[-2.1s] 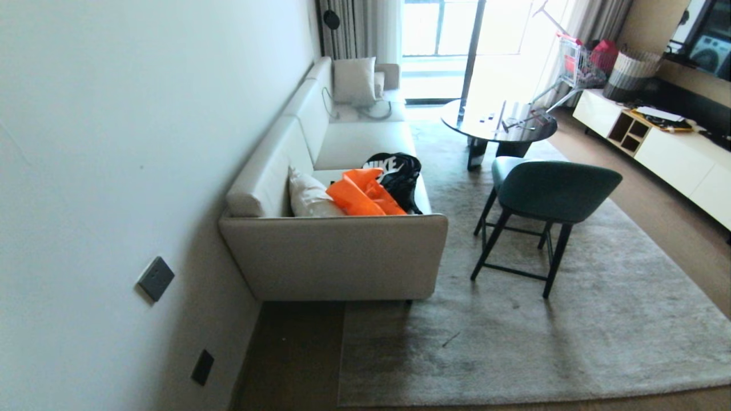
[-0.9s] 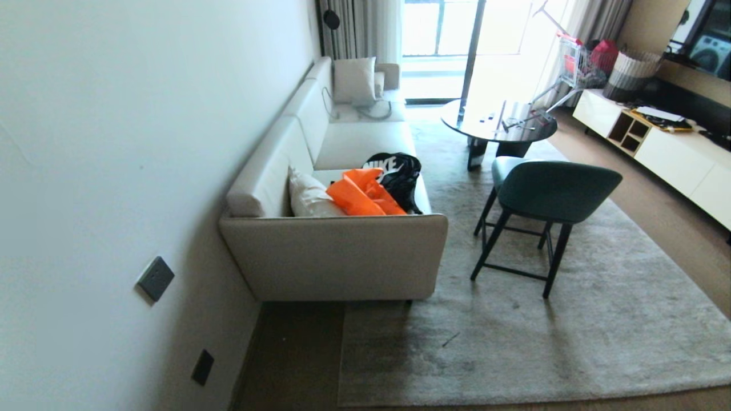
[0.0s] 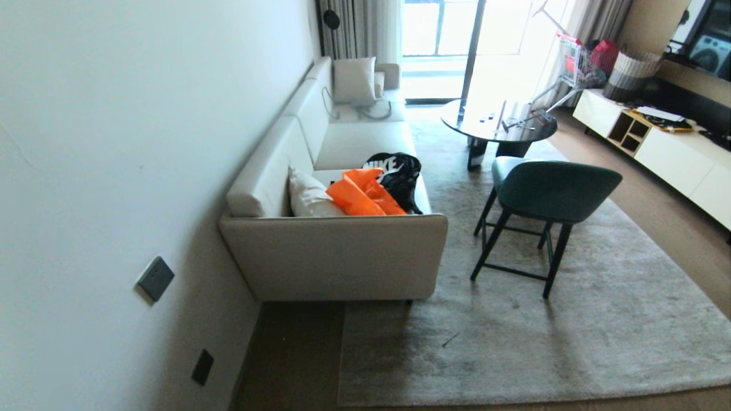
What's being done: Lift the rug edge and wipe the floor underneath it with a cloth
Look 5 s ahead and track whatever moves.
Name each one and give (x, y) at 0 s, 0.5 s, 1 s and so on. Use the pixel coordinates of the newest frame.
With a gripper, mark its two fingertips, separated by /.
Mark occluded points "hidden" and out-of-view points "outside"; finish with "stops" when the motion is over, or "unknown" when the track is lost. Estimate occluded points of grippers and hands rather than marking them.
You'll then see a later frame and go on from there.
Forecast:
dark grey cloth: hidden hidden hidden hidden (274, 409) (269, 408) (263, 406) (255, 404) stops

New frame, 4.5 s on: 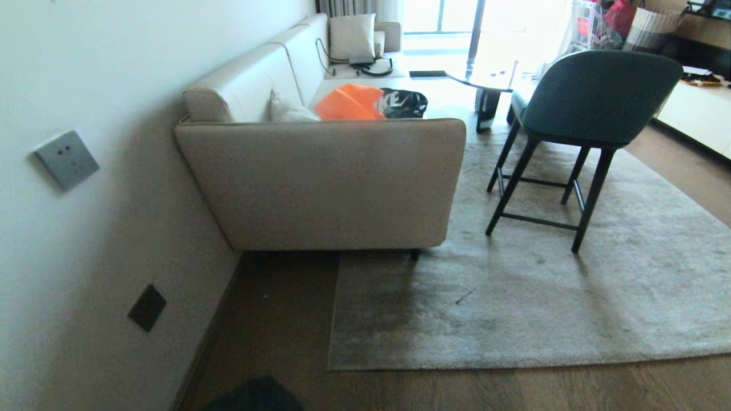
dark grey cloth: (254, 403) (254, 403) (254, 403) (253, 403) (251, 400) (249, 397) (247, 389) (244, 377) (242, 365) (240, 353) (237, 341)

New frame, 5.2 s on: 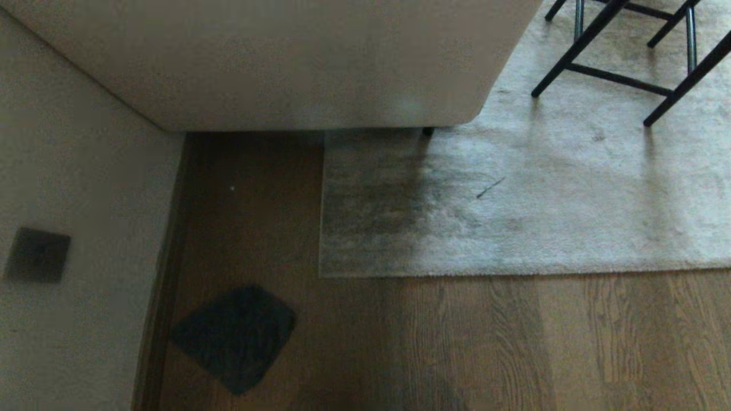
dark grey cloth: (236, 337) (230, 324) (224, 311) (216, 299) (208, 290) (200, 283) (192, 276) stops

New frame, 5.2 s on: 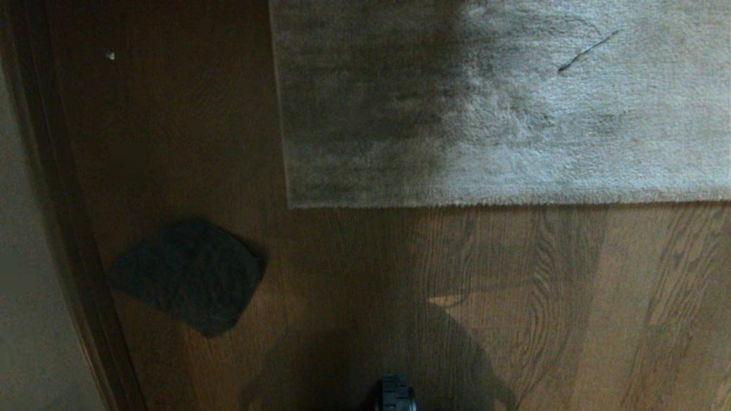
robot's left gripper: outside outside outside outside (112, 405)/(114, 405) (129, 388)/(140, 384) (141, 378)/(180, 363) (166, 357)/(206, 340) (190, 350)/(230, 335) (214, 354)/(252, 342) (228, 317)/(262, 310)

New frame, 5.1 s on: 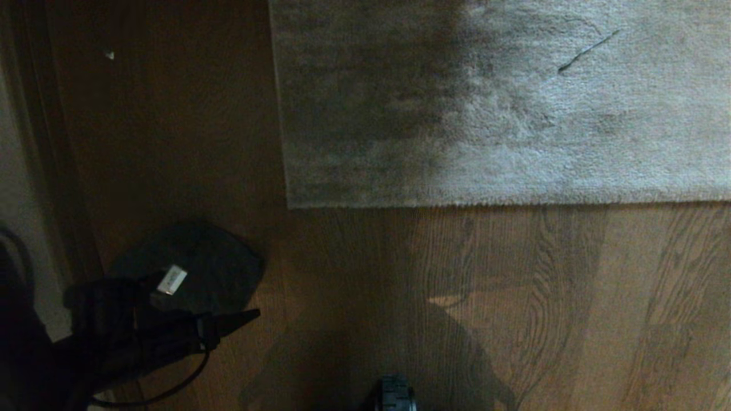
robot's left gripper: (228, 314)/(262, 308) (219, 291)/(254, 287) (203, 275)/(245, 279) (190, 271)/(236, 280) (187, 261)/(233, 269) (176, 240)/(223, 248) (159, 236)/(208, 244) (163, 244)/(211, 251) (176, 249)/(202, 253) (189, 253)/(190, 253) (183, 260)/(184, 261)

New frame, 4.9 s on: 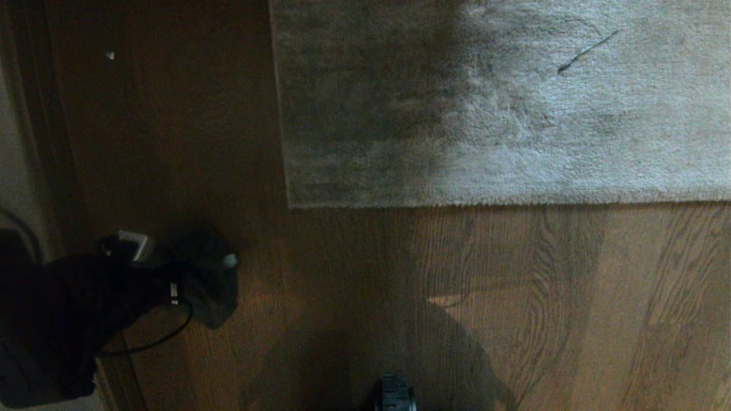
dark grey cloth: (186, 273) (189, 270) (191, 266) (183, 259) (174, 253) (184, 251) (192, 257) (186, 314) (168, 358) (156, 388) (153, 392)
robot's left gripper: (186, 258)/(187, 258) (175, 267)/(176, 267) (168, 270)/(169, 271) (146, 270)/(148, 270) (135, 268)/(136, 269) (154, 263)/(156, 264) (160, 264)/(161, 265) (149, 342)/(151, 343) outside outside outside

